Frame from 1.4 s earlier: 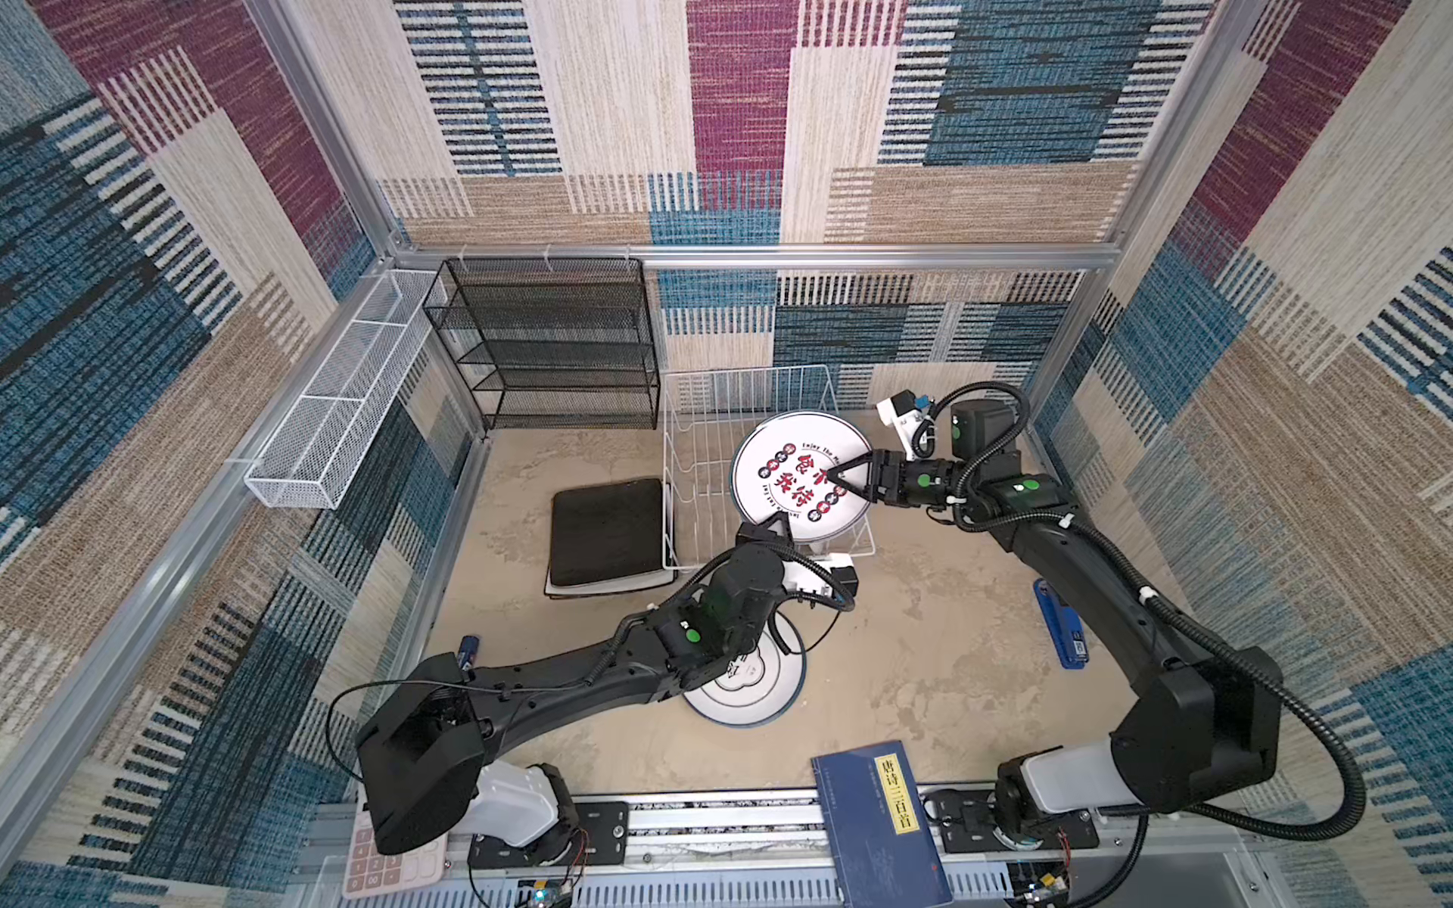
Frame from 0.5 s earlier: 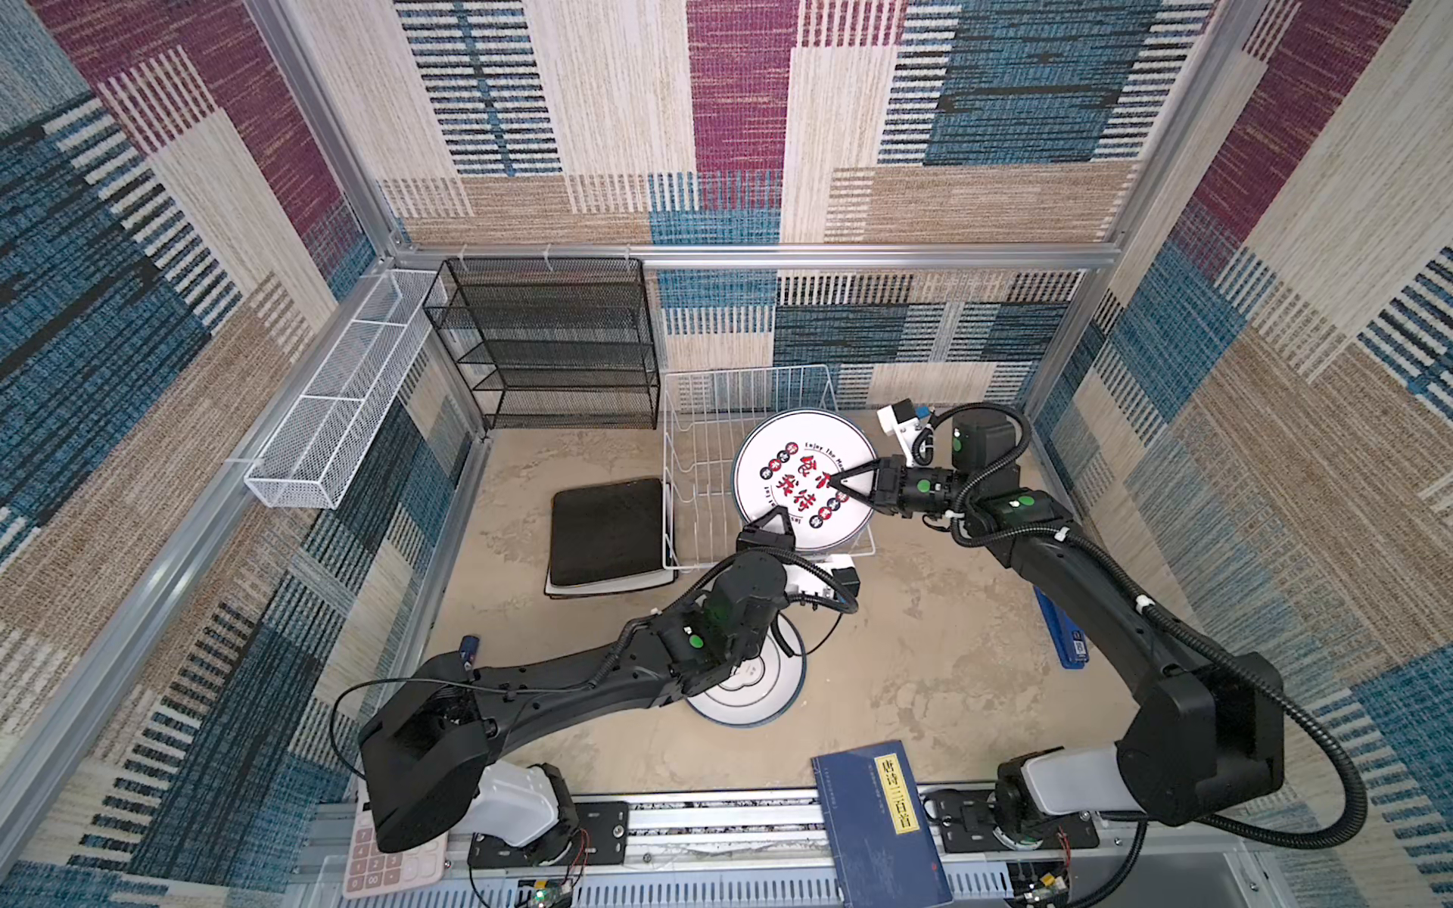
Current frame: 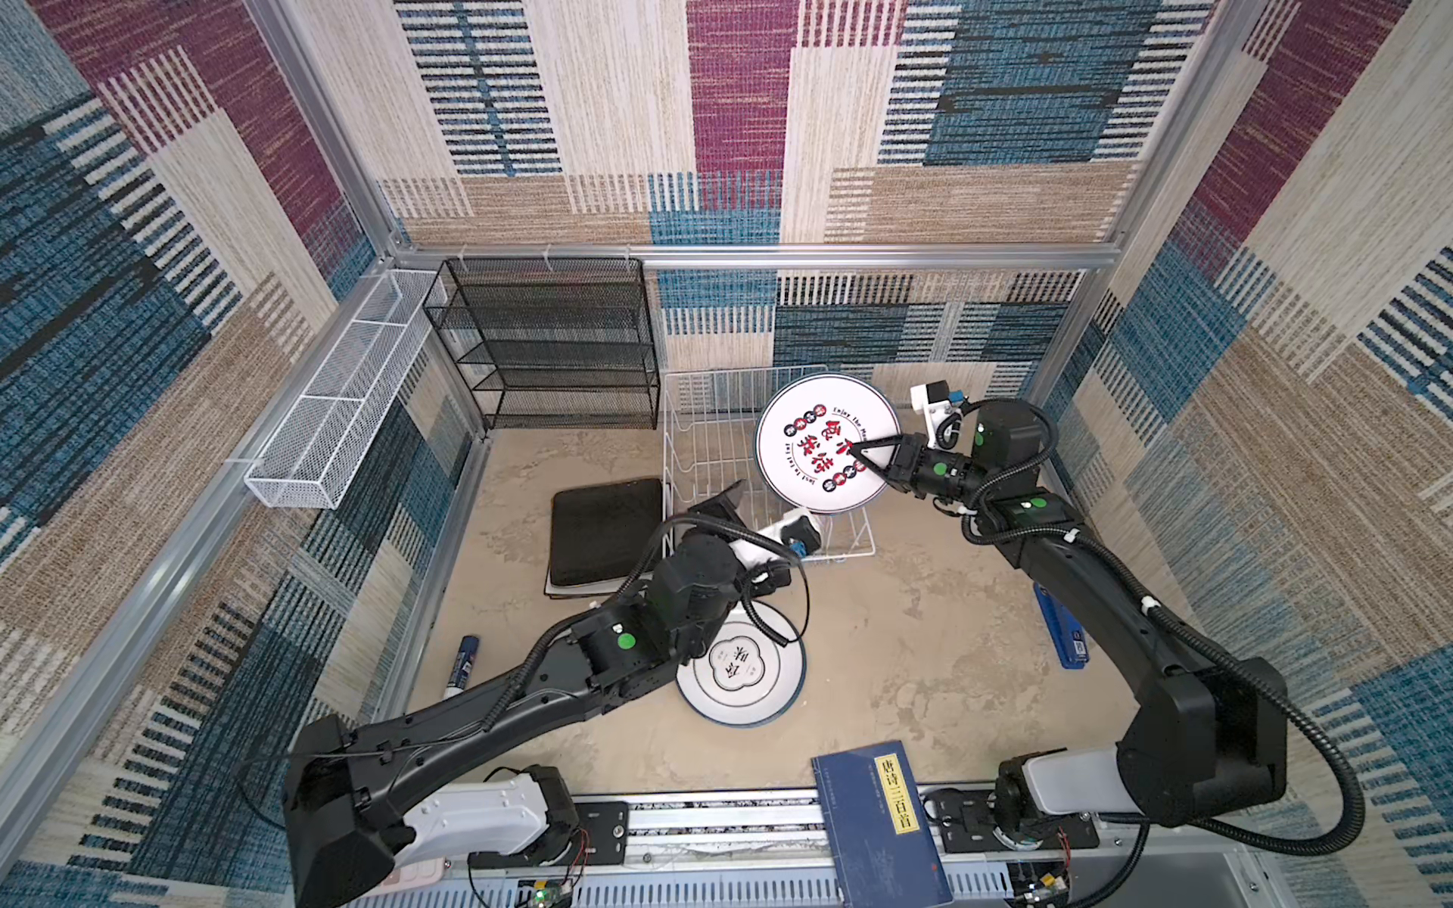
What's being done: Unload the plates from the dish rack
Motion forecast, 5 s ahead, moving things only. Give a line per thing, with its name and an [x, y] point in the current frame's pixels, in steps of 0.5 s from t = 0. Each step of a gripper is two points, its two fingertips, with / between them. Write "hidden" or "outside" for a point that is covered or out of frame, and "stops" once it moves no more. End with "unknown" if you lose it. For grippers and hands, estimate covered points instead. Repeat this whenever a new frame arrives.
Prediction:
white plate with red characters: [826, 443] [821, 447] [815, 452] [809, 457] [802, 462] [794, 466] [761, 511] [731, 588] [721, 641] [728, 657] [729, 656]
robot's left gripper: [739, 481]/[778, 532] [673, 447]/[735, 463] [714, 461]/[755, 450] [756, 467]/[775, 458] [771, 469]/[773, 468] [759, 470]/[762, 469] [717, 520]/[720, 519] [686, 598]/[689, 597] [676, 663]/[680, 661] [689, 664]/[692, 662] [679, 666]/[706, 646]
robot's right gripper: [851, 448]/[854, 451] [851, 448]/[853, 451] [840, 450]/[842, 452] [835, 457]/[837, 458] [834, 462]/[835, 464] [833, 449]/[844, 457] [853, 457]/[886, 445] [849, 513]/[881, 471] [833, 562]/[859, 513] [830, 573]/[856, 526] [827, 574]/[854, 527]

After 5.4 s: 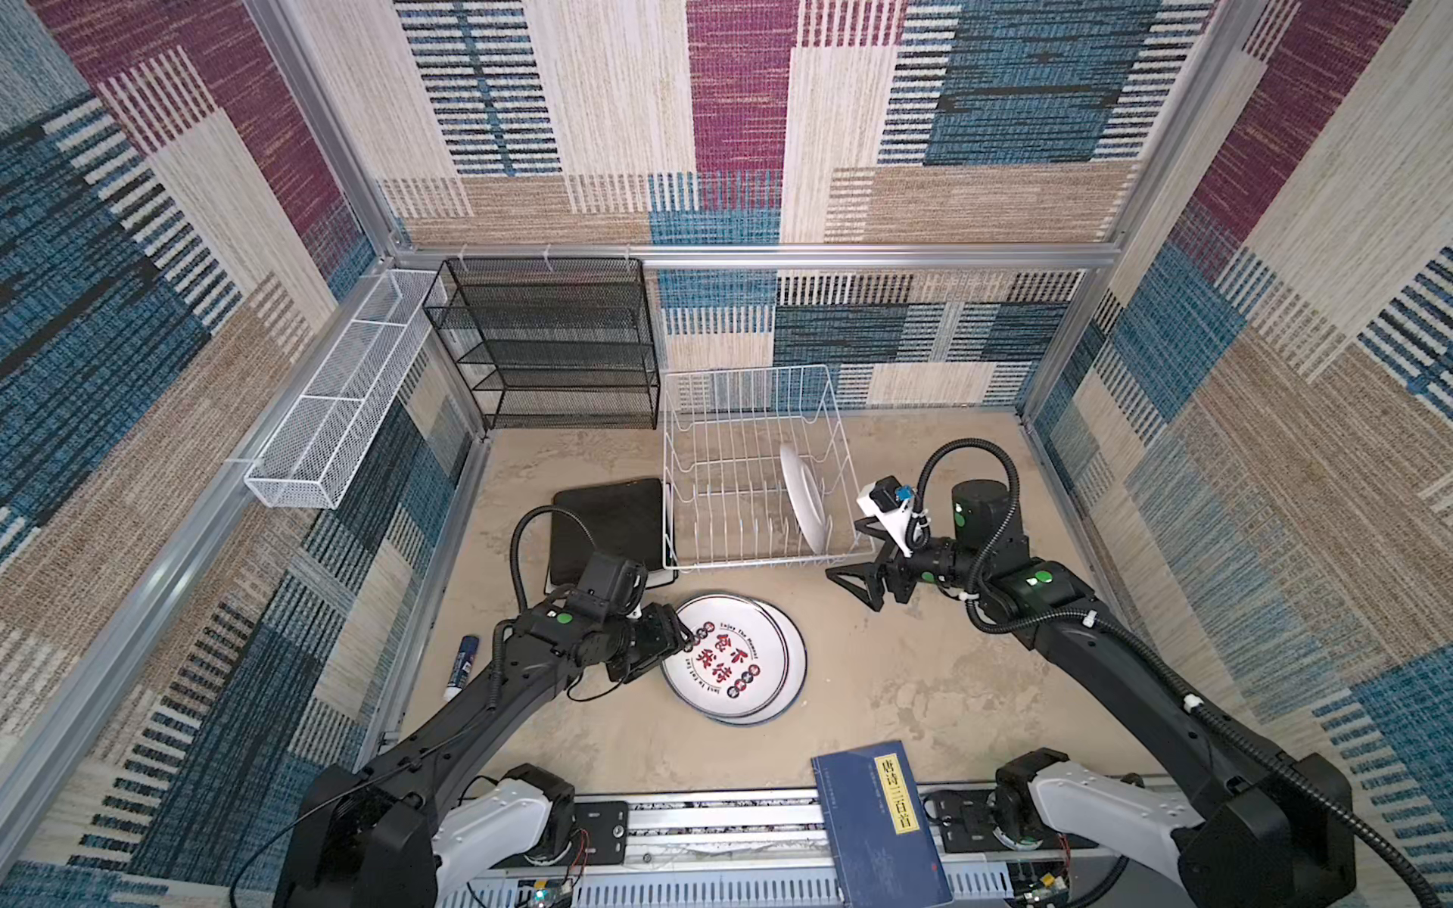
white plate with orange sunburst: [804, 497] [804, 497] [804, 497] [804, 497] [804, 497] [804, 497] [805, 497] [807, 496] [810, 494] [810, 487] [805, 461]
robot's left gripper: [661, 659]/[693, 639] [669, 663]/[702, 646] [668, 656]/[705, 639] [655, 603]/[697, 588] [690, 505]/[735, 500] [764, 486]/[802, 482] [790, 497]/[813, 494] [812, 496]/[816, 495] [817, 495]/[821, 494] [818, 488]/[822, 487] [816, 464]/[820, 463]
robot's right gripper: [827, 573]/[854, 527] [826, 571]/[855, 527] [827, 569]/[857, 526] [834, 548]/[872, 510] [858, 512]/[910, 488] [865, 518]/[919, 501] stops

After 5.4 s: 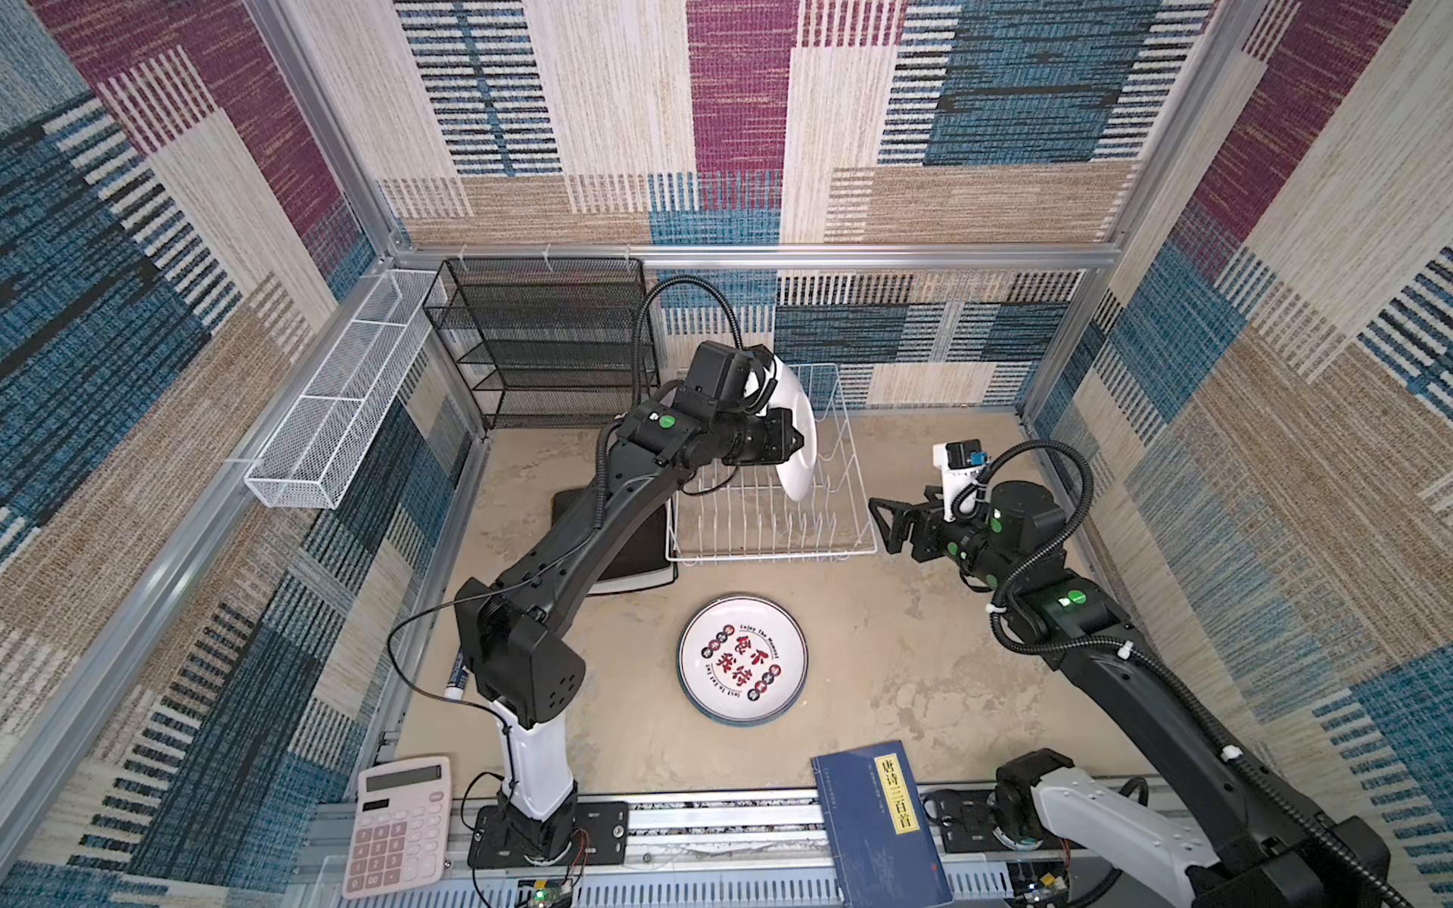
white plate with orange sunburst: [790, 429] [756, 450] [755, 489] [761, 518] [776, 520] [784, 514] [786, 506] [805, 484] stops
robot's left gripper: [798, 442]/[803, 441] [750, 481]/[755, 484] [734, 525]/[738, 530] [740, 549]/[741, 555] [759, 544]/[759, 549] [766, 538]/[765, 543] [763, 521]/[763, 550] [750, 497]/[770, 540] [697, 443]/[766, 489] [671, 448]/[734, 456] [722, 471]/[764, 458]
robot's right gripper: [872, 502]/[925, 491] [864, 485]/[903, 483] [845, 451]/[868, 454] [827, 463]/[852, 471] [808, 498]/[832, 504] [810, 508]/[820, 511] [811, 502]/[814, 504] [842, 468]/[845, 470] stops

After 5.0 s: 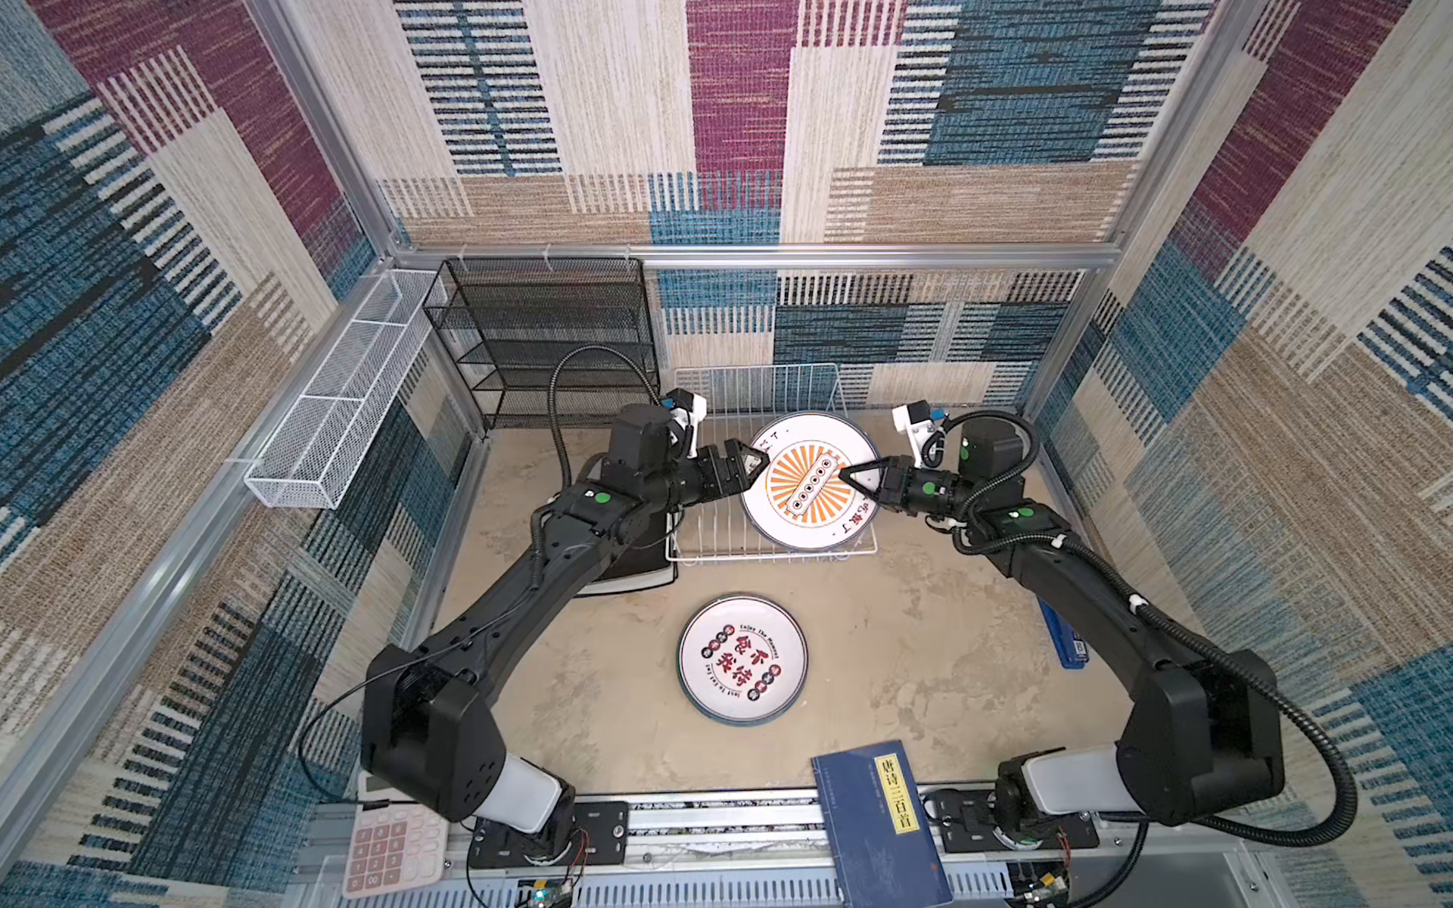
white plate with orange sunburst: [810, 481] [804, 487] [805, 486] [806, 488] [790, 500] [769, 525] [746, 581] [733, 622] [733, 642] stops
robot's left gripper: [726, 473]/[768, 459] [766, 483]/[785, 473] [772, 480]/[777, 477] [772, 478]/[776, 475] [755, 479]/[759, 477] [729, 513]/[733, 511] [706, 572]/[711, 570] [693, 617]/[697, 615] [696, 634]/[701, 632] [688, 647]/[708, 635] [671, 651]/[699, 636]
robot's right gripper: [841, 473]/[844, 475] [835, 479]/[837, 480] [834, 479]/[835, 481] [836, 472]/[847, 480] [858, 455]/[892, 451] [861, 479]/[898, 450] [857, 522]/[891, 477] [833, 556]/[861, 508] [832, 563]/[861, 517] stops

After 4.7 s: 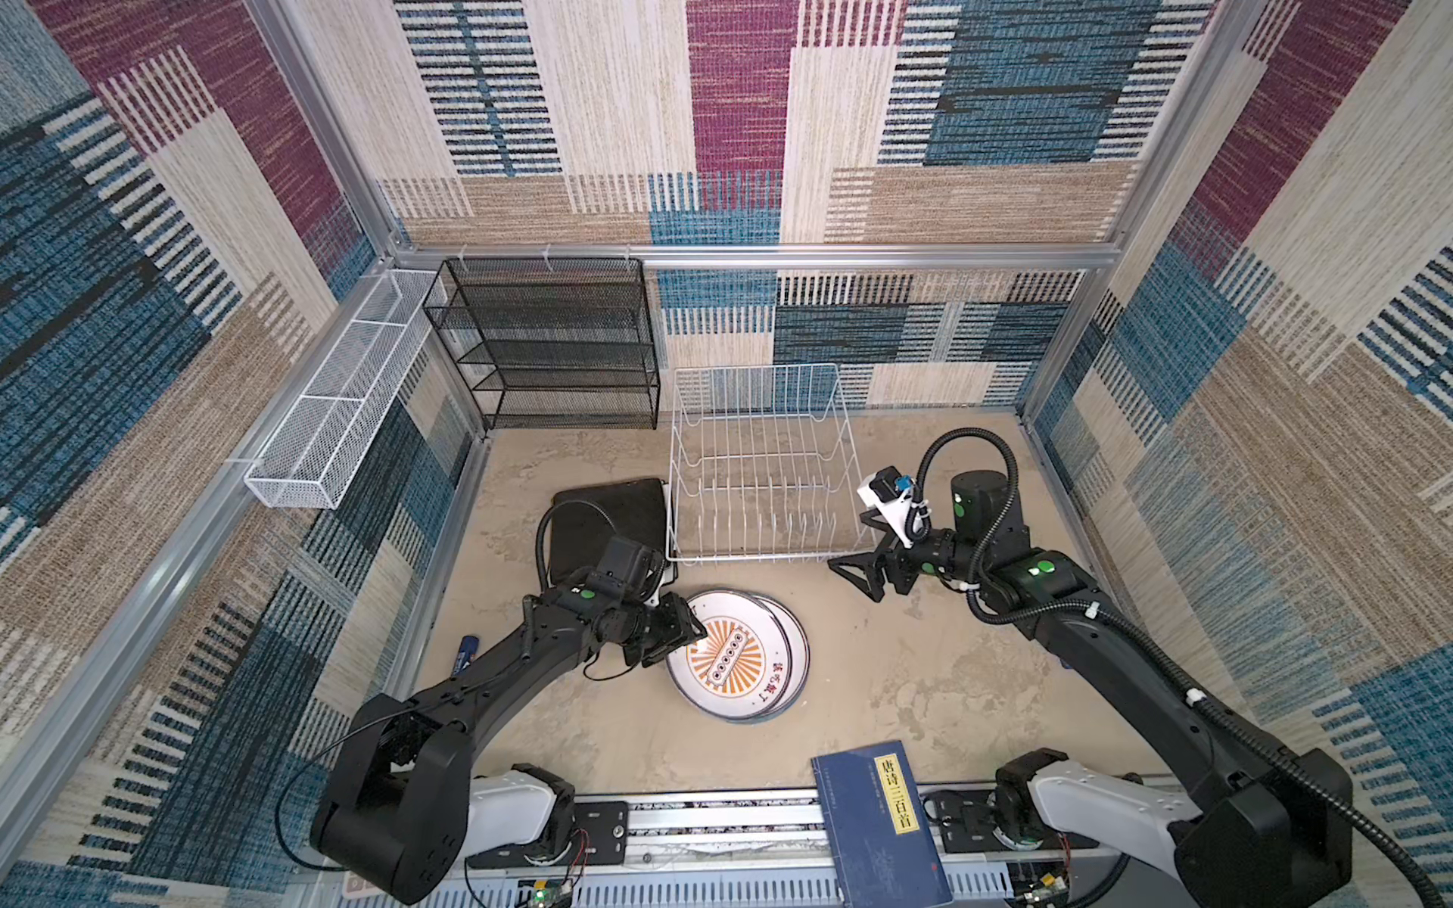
robot's left gripper: [681, 648]/[705, 634] [674, 648]/[704, 633] [672, 645]/[705, 632] [642, 574]/[678, 566] [539, 548]/[609, 535] [527, 570]/[594, 564] [523, 577]/[587, 566] [537, 569]/[599, 561] [537, 561]/[597, 553] [531, 552]/[590, 544] [535, 547]/[593, 541]
robot's right gripper: [829, 563]/[860, 520] [830, 564]/[861, 520] [830, 562]/[863, 520] [836, 538]/[876, 499] [906, 467]/[975, 449] [968, 501]/[1034, 514] [968, 528]/[1029, 546] [954, 526]/[1015, 538] [941, 527]/[1001, 531] stops

